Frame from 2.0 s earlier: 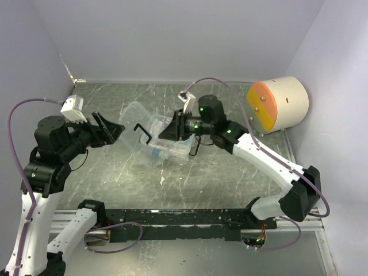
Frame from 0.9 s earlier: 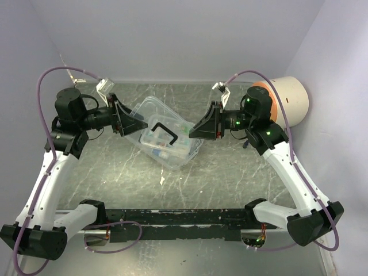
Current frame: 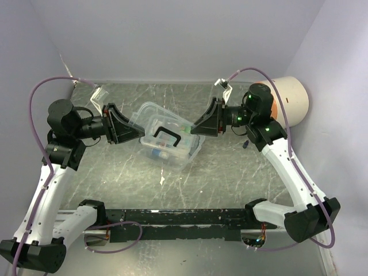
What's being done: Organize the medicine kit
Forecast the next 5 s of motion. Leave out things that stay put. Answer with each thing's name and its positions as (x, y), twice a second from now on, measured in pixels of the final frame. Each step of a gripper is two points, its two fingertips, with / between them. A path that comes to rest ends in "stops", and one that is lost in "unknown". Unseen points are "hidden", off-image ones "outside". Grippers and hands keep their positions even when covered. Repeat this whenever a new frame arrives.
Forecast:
clear plastic lid with black handle: (167, 135) (163, 124) (162, 112) (163, 107) (166, 114) (170, 121) (168, 128) (168, 130) stops
robot's left gripper: (143, 130)/(144, 133) (146, 118)/(147, 118) (145, 104)/(144, 102) (145, 101)/(144, 99) (148, 116)/(148, 109) (147, 122)/(150, 117) (145, 127)/(150, 122) (144, 128)/(148, 123) (143, 126)/(148, 121) (142, 128)/(147, 123) (142, 129)/(148, 124)
robot's right gripper: (191, 131)/(191, 127) (199, 110)/(210, 111) (196, 124)/(201, 130) (192, 115)/(191, 120) (191, 124)/(191, 125) (193, 125)/(193, 127) (192, 130)/(192, 134) (192, 134)/(193, 137) (191, 133)/(194, 137) (191, 134)/(195, 139) (193, 136)/(198, 141)

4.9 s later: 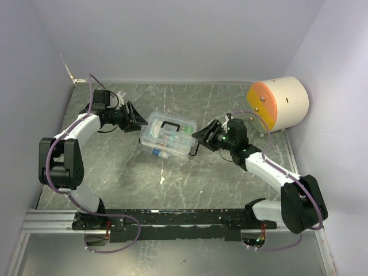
clear plastic lid with black handle: (168, 132) (168, 132) (168, 133) (168, 133) (168, 134) (168, 138) (167, 146) stops
clear plastic medicine box with supplies: (168, 141) (168, 141) (168, 141) (168, 141) (168, 141) (168, 145) (168, 151) stops
robot's left gripper: (142, 129)/(148, 124) (141, 133)/(147, 128) (141, 138)/(147, 134) (137, 125)/(146, 121) (143, 130)/(149, 125) (145, 136)/(149, 133) (139, 150)/(147, 144) (127, 133)/(139, 129) (145, 133)/(158, 134) (153, 134)/(171, 139) (156, 137)/(171, 140)
robot's right gripper: (193, 135)/(198, 140) (192, 138)/(197, 142) (194, 142)/(198, 145) (192, 134)/(200, 140) (190, 133)/(195, 136) (191, 136)/(195, 138) (190, 141)/(194, 142) (198, 139)/(209, 143) (200, 145)/(206, 155) (197, 143)/(201, 154) (191, 144)/(196, 154)

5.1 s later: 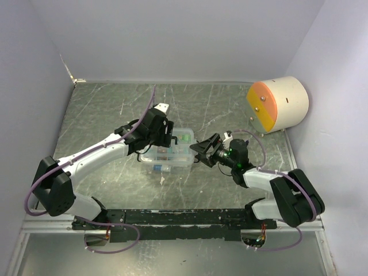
robot's left gripper: (156, 137)/(171, 140) (155, 137)/(170, 140) (150, 141)/(167, 143) (150, 142)/(166, 144) (150, 142)/(166, 144) (150, 142)/(166, 144) (150, 142)/(166, 144) (150, 142)/(166, 144) (143, 127)/(164, 128) (120, 135)/(137, 129) (126, 145)/(137, 134)
robot's right gripper: (191, 146)/(195, 155) (192, 149)/(196, 154) (192, 146)/(198, 150) (191, 145)/(196, 148) (192, 145)/(197, 147) (192, 144)/(198, 147) (194, 144)/(197, 145) (193, 144)/(197, 145) (193, 138)/(207, 140) (171, 134)/(187, 130) (152, 145)/(168, 136)

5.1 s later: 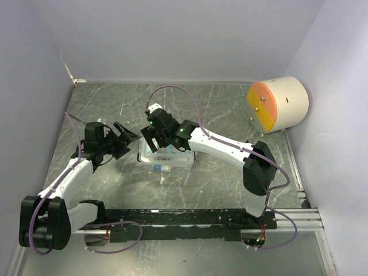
clear plastic lid with black handle: (167, 146) (167, 146) (168, 145) (169, 145) (169, 145) (170, 144) (171, 143) stops
robot's left gripper: (129, 149)/(139, 137) (134, 151)/(142, 140) (137, 154)/(140, 140) (139, 153)/(141, 140) (138, 151)/(142, 141) (139, 150)/(144, 142) (140, 150)/(145, 145) (142, 148)/(145, 146) (144, 151)/(150, 147) stops

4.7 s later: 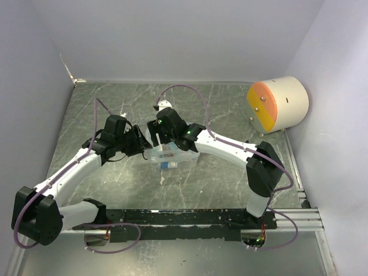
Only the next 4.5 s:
robot's left gripper: (143, 150)/(152, 147) (143, 149)/(152, 146) (144, 146)/(149, 145) (141, 147)/(150, 145) (136, 143)/(151, 139) (144, 146)/(153, 143) (145, 140)/(156, 138) (123, 125)/(142, 123) (84, 136)/(105, 135) (69, 138)/(92, 138)
robot's right gripper: (152, 140)/(166, 134) (152, 140)/(165, 134) (151, 140)/(165, 134) (151, 139)/(165, 134) (184, 129)/(200, 129) (191, 140)/(201, 140) (193, 139)/(201, 141) (204, 130)/(223, 131) (240, 135)/(263, 138) (252, 136)/(277, 140)

